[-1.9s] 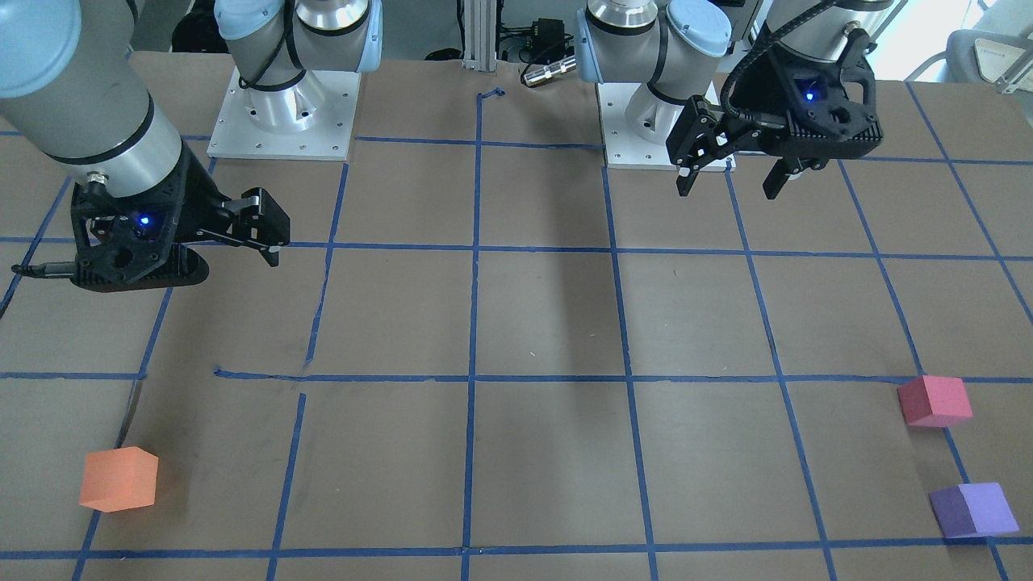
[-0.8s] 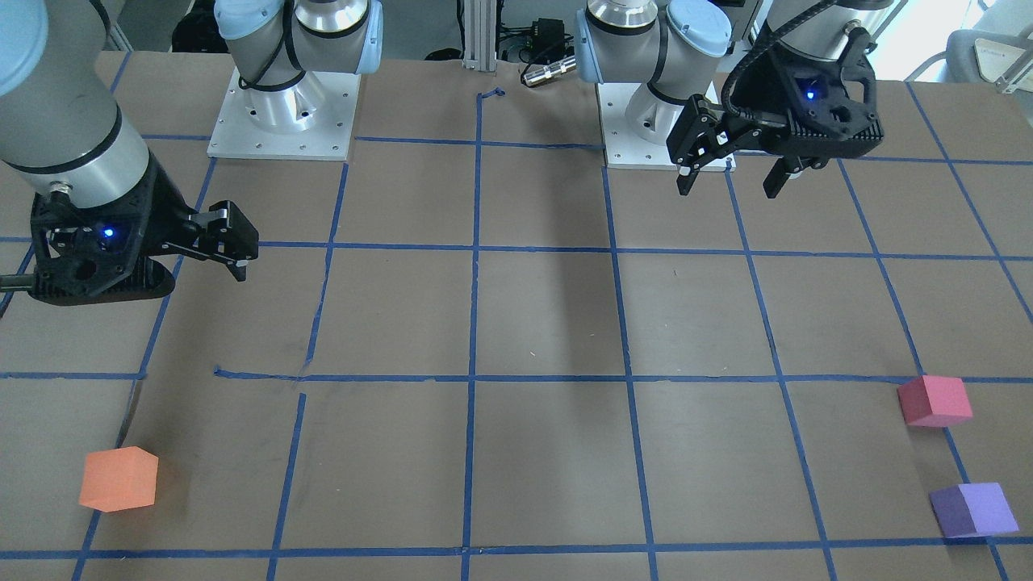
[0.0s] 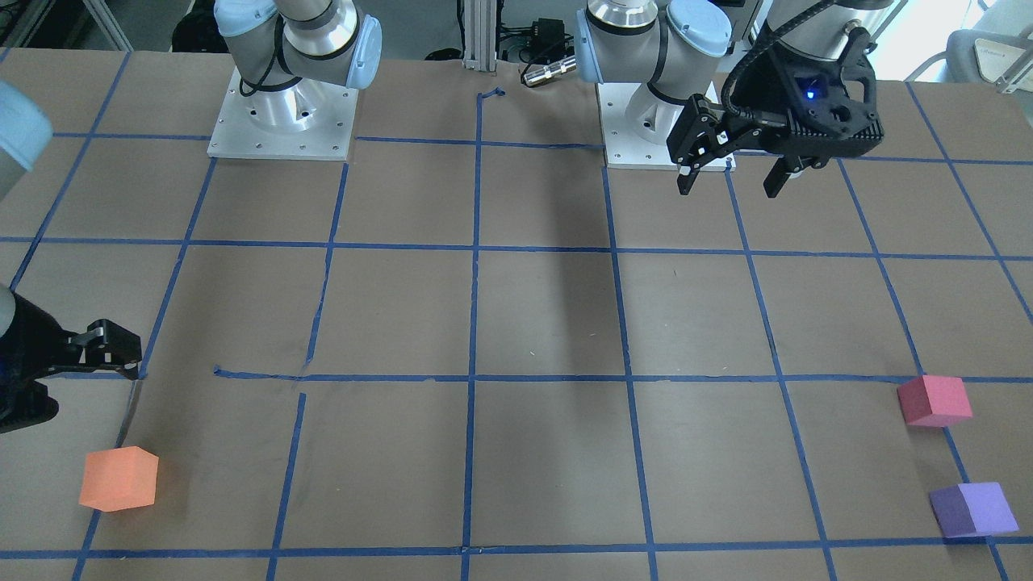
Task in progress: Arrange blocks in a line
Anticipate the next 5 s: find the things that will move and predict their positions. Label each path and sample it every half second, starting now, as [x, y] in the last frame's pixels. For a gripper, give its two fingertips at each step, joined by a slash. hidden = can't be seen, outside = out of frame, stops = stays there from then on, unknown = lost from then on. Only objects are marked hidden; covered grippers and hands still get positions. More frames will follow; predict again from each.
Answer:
orange block: [119, 479] [119, 479] [119, 479] [119, 479] [119, 479] [146, 477] [240, 469] [335, 460] [455, 437] [484, 444] [489, 449]
robot's right gripper: [136, 373]/[52, 395] [120, 453]/[44, 479] [125, 462]/[50, 489] [143, 464]/[71, 489] [161, 467]/[91, 492] [151, 470]/[93, 491] [161, 473]/[116, 482] [331, 456]/[288, 456] [485, 423]/[444, 422] [507, 439]/[468, 438] [511, 458]/[472, 458]

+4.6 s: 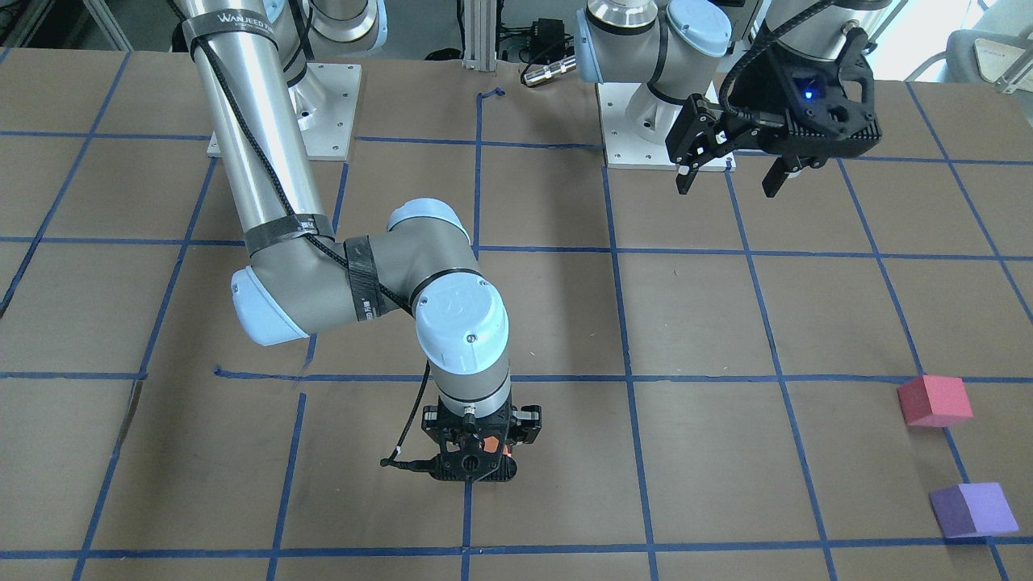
robot's left gripper: [761, 193]/[683, 191] [761, 193]/[683, 191] [760, 195]/[682, 193] [755, 205]/[677, 202] [755, 250]/[677, 248] [728, 340]/[650, 336] [641, 428]/[566, 419] [558, 455]/[488, 449] [536, 469]/[469, 467] stops
robot's right gripper: [508, 443]/[469, 443] [511, 458]/[472, 458] [510, 457]/[472, 456] [520, 451]/[458, 450] [513, 449]/[445, 447] [390, 385]/[311, 384] [286, 243]/[196, 246] [265, 163]/[170, 162] [267, 176]/[174, 176] stops

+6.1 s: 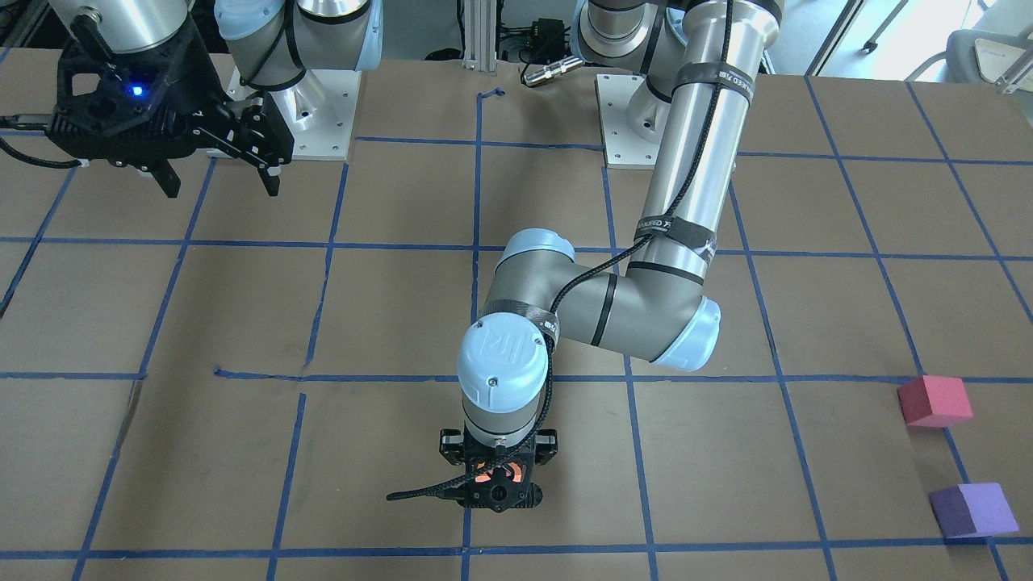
orange block: [497, 460] [620, 455] [744, 451] [851, 447] [906, 449] [960, 450] [977, 448] [979, 446] [970, 451] [965, 454] [963, 454]
robot's left gripper: [516, 466]/[481, 466] [596, 478]/[560, 483] [744, 468]/[710, 478] [878, 448]/[843, 454] [978, 449]/[940, 449] [994, 460]/[956, 459] [997, 451]/[960, 451] [995, 452]/[959, 452] [986, 456]/[951, 456] [980, 460]/[945, 460] [978, 462]/[943, 461]

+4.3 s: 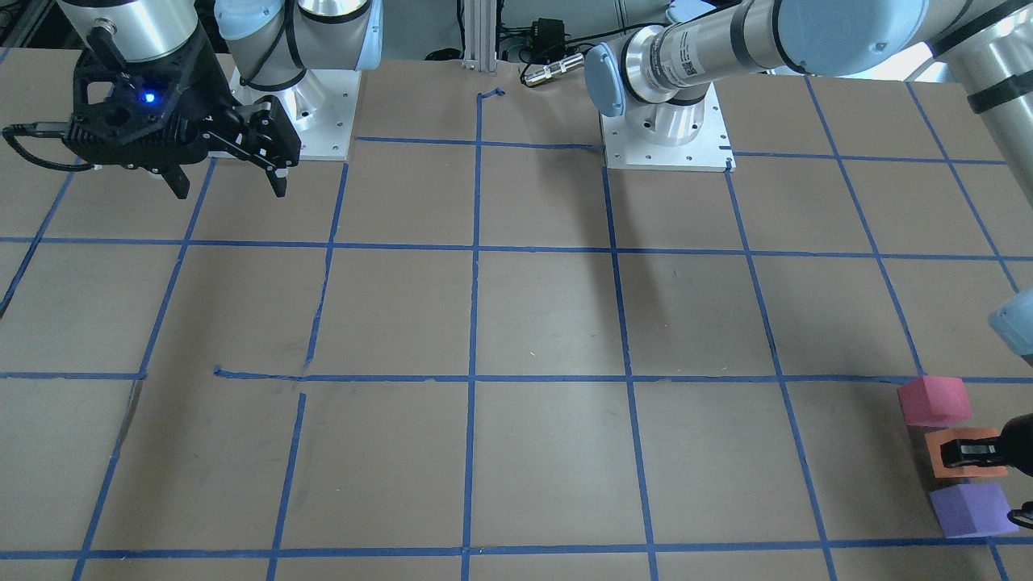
robot's left gripper: [981, 459]/[947, 459] [979, 461]/[944, 461] [977, 462]/[943, 462] [975, 461]/[941, 461] [970, 461]/[936, 460] [969, 461]/[935, 461] [978, 460]/[929, 460] [1005, 442]/[940, 442] [1010, 391]/[939, 391] [942, 321]/[870, 324] [846, 271]/[765, 270]

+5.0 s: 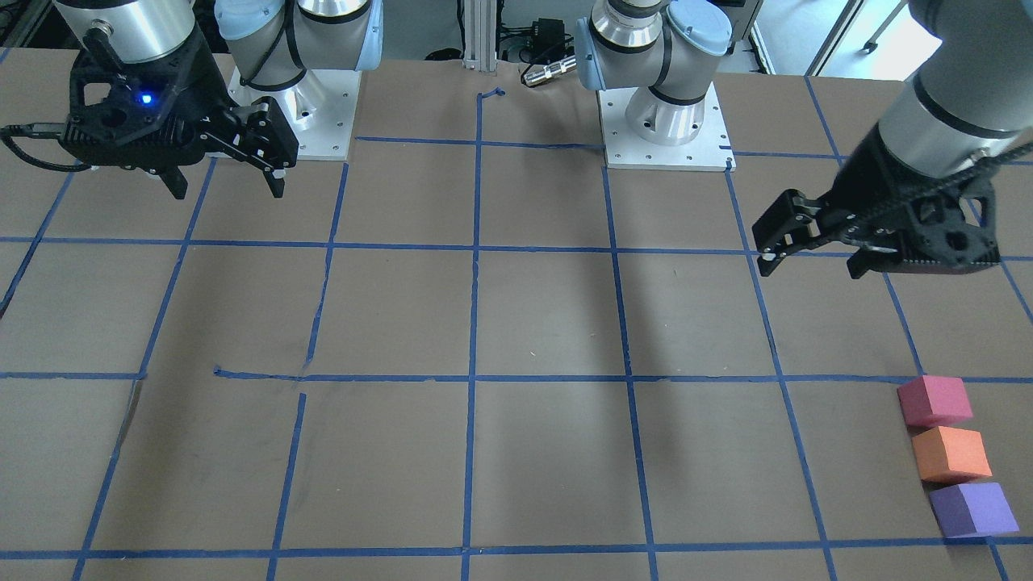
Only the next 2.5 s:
robot's left gripper: [847, 272]/[766, 271] [780, 227]/[700, 231] [782, 220]/[705, 232] [781, 217]/[704, 229] [774, 216]/[698, 227] [771, 217]/[695, 228]

